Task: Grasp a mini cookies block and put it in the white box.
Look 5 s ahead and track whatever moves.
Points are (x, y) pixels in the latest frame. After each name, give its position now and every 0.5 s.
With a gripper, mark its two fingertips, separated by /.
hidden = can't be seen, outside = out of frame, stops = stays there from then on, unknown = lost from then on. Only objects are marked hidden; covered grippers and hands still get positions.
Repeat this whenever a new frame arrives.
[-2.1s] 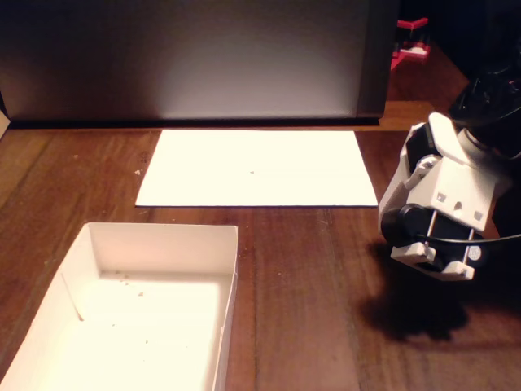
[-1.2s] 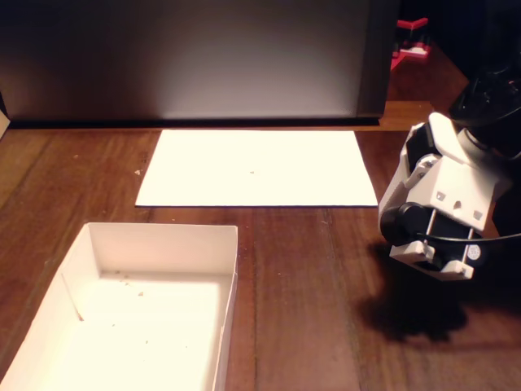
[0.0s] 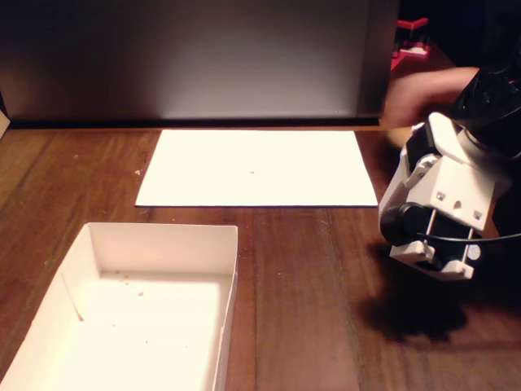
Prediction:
mini chocolate chip cookie: (401, 137) (319, 164) (297, 171) stops
gripper: (397, 250)/(397, 250) (397, 250)/(397, 250) (397, 250)/(397, 250) (397, 250)/(397, 250) (388, 246)/(388, 246) (345, 224)/(345, 224) (340, 212)/(340, 212) (346, 167)/(345, 167) (335, 122)/(334, 121) (332, 130)/(326, 126) (315, 134)/(304, 127)

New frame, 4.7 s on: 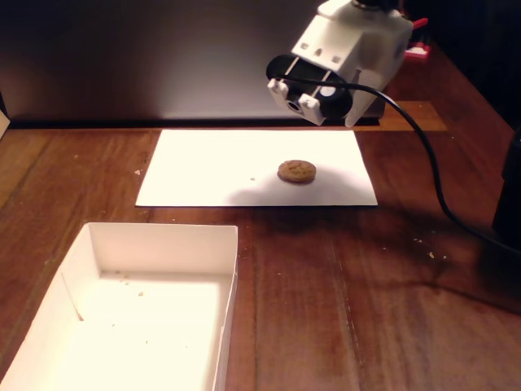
mini chocolate chip cookie: (297, 171) (297, 171) (297, 171) (297, 171) (297, 171) (295, 170) (298, 169) (297, 169) hidden hidden (248, 35)
gripper: (325, 129)/(320, 125) (312, 155)/(293, 146) (305, 168)/(270, 153) (312, 179)/(274, 165) (310, 191)/(271, 178) (308, 194)/(269, 182) (308, 190)/(274, 178) (306, 189)/(282, 180) (302, 182)/(277, 173) (270, 93)/(243, 76) (255, 45)/(223, 21)

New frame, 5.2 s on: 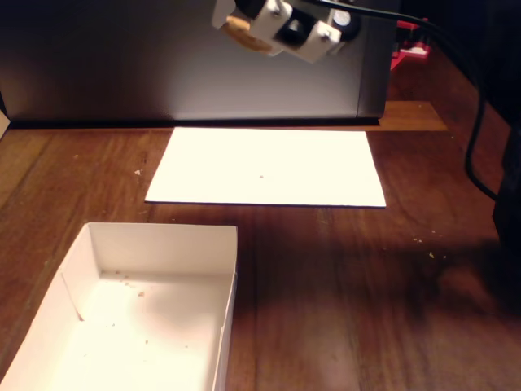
mini chocolate chip cookie: (248, 35) (211, 81) (177, 179) hidden hidden (179, 332) stops
gripper: (243, 59)/(208, 35) (209, 117)/(166, 92) (185, 220)/(136, 203) (165, 273)/(118, 260) (171, 300)/(123, 290) (170, 298)/(104, 285) (197, 270)/(197, 270) (210, 164)/(209, 164) (247, 82)/(246, 82) (323, 133)/(323, 133) (362, 187)/(362, 187)

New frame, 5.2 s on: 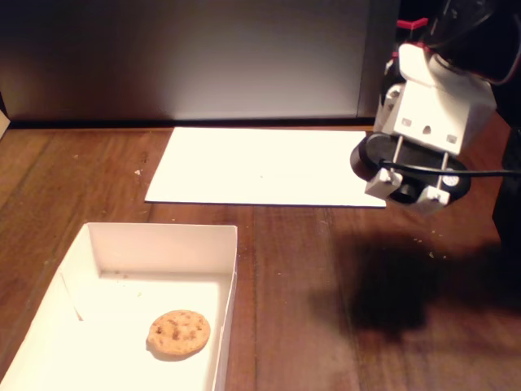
gripper: (371, 195)/(371, 195) (381, 222)/(381, 222) (389, 236)/(389, 236) (396, 243)/(395, 243) (395, 243)/(395, 243) (396, 244)/(396, 244) stops

